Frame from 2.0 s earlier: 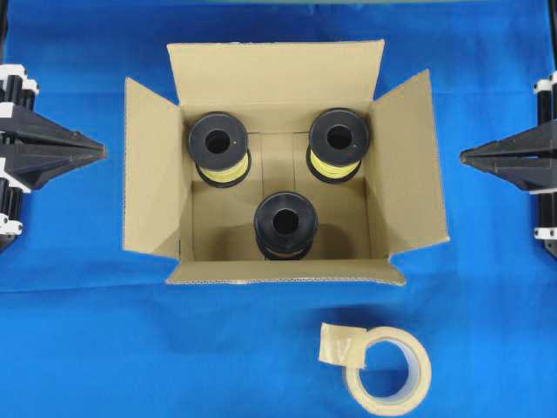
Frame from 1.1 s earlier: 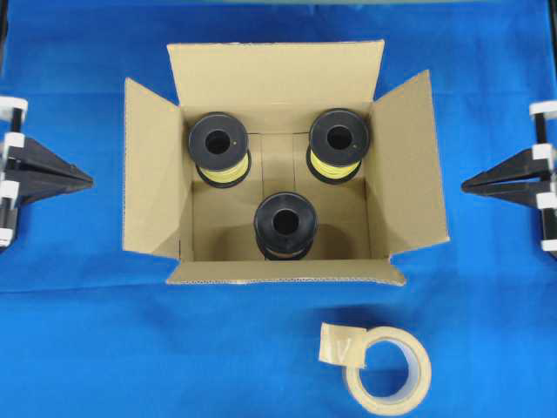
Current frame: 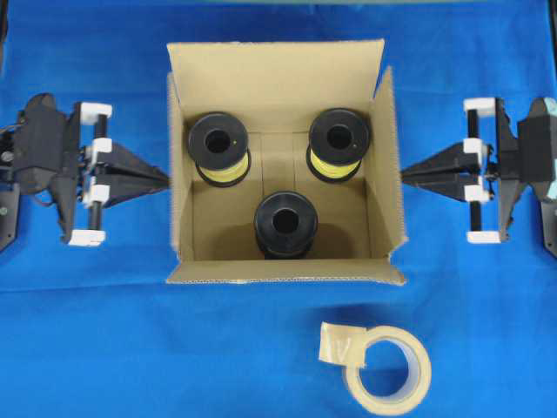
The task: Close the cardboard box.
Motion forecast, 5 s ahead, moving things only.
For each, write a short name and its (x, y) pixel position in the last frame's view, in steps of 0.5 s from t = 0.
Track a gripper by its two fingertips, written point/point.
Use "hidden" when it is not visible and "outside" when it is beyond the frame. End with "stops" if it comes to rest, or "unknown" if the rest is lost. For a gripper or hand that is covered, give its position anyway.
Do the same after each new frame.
cardboard box: (282, 164) (282, 164) (282, 164) (282, 162) (281, 153) (281, 153) (281, 153) (281, 153) (281, 153) (281, 149) (281, 148)
robot's left gripper: (169, 182)/(168, 186) (226, 181)/(226, 185) (242, 188)/(242, 192) (278, 142)/(279, 146) (313, 100)/(313, 104) stops
robot's right gripper: (401, 182)/(401, 174) (349, 185)/(350, 178) (332, 189)/(333, 183) (332, 189)/(333, 182) (332, 190)/(332, 183) (332, 193)/(332, 187) (331, 196)/(331, 189) (376, 249)/(375, 240) (398, 334)/(395, 326) (387, 311)/(384, 303) (371, 226)/(371, 219)

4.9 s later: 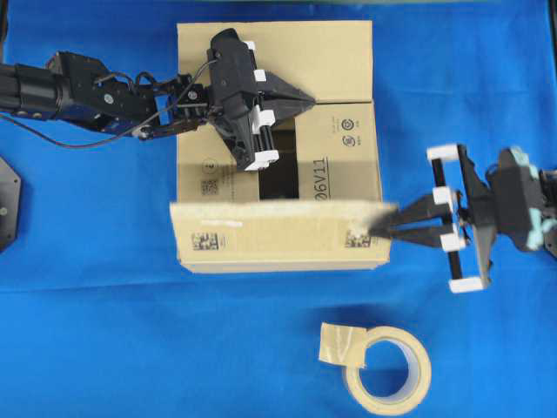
cardboard box: (281, 148) (281, 148) (281, 148) (281, 148) (281, 148) (281, 148) (281, 160) (282, 181) (282, 185) stops
robot's left gripper: (312, 100)/(313, 104) (312, 100)/(313, 104) (311, 94)/(311, 97) (303, 25)/(304, 30) outside outside/(274, 3) (287, 27)/(288, 31) (303, 114)/(303, 118) (294, 157)/(294, 160) (287, 160)/(288, 164) (290, 161)/(290, 165)
robot's right gripper: (375, 237)/(374, 229) (363, 218)/(363, 212) (362, 218)/(362, 211) (361, 218)/(361, 211) (361, 218)/(360, 211) (360, 218)/(360, 211) (360, 217)/(359, 210) (359, 217)/(359, 210) (357, 217)/(357, 210) (354, 192)/(355, 185) (355, 177)/(356, 171)

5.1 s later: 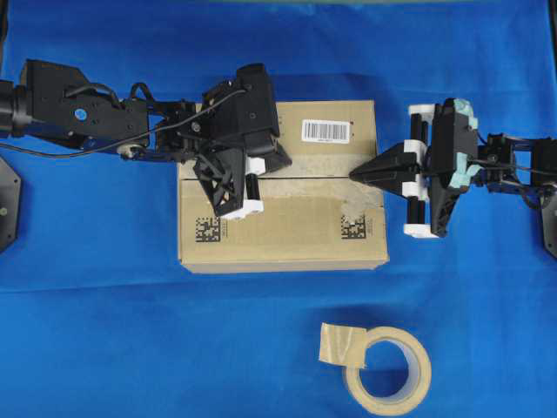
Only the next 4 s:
robot's left gripper: (290, 163)/(291, 167) (287, 168)/(288, 172) (244, 169)/(244, 173) (212, 180)/(212, 184) stops

